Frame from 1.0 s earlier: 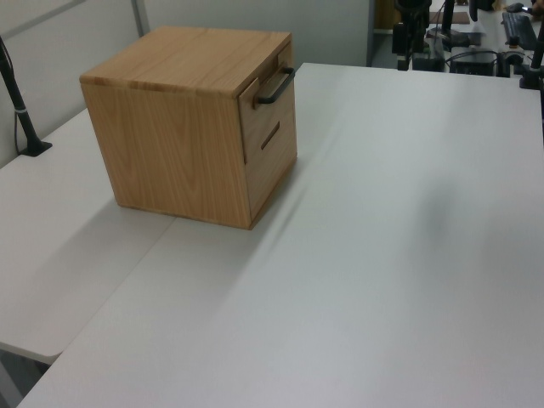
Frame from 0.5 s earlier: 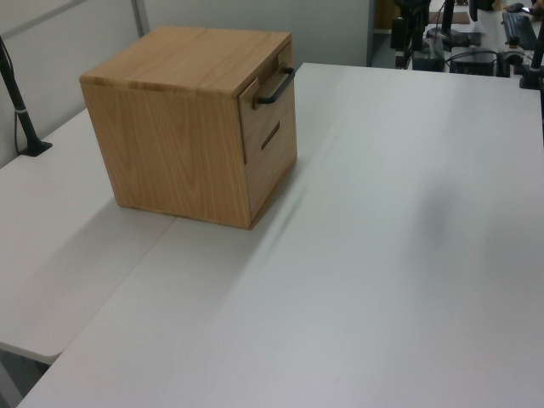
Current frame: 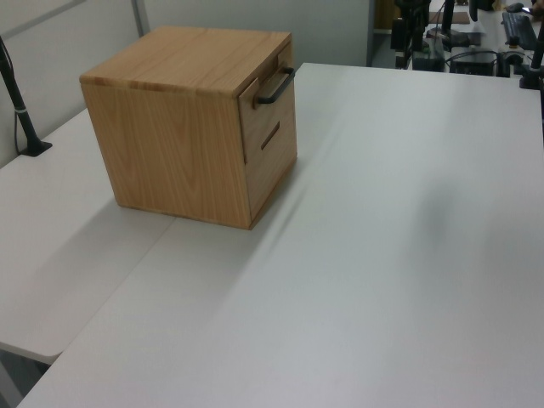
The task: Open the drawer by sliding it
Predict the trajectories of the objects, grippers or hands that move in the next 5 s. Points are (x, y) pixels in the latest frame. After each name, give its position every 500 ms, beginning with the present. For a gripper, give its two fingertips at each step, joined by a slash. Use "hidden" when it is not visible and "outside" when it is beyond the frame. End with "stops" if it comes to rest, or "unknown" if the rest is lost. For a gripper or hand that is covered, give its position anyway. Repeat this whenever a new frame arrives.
wooden drawer with black handle: (211, 99) (211, 99) (211, 99) (211, 99) (211, 99) (212, 100) (216, 101) (231, 102) (266, 105) (300, 109) (318, 111)
gripper: (416, 52)/(401, 67) (411, 55)/(396, 68) (378, 60)/(344, 60) (334, 79)/(300, 62) (305, 92)/(285, 79) (295, 95)/(280, 86) (289, 90)/(284, 87) (302, 91)/(297, 88) (359, 95)/(353, 92) (386, 97)/(379, 95) (420, 96)/(398, 94)

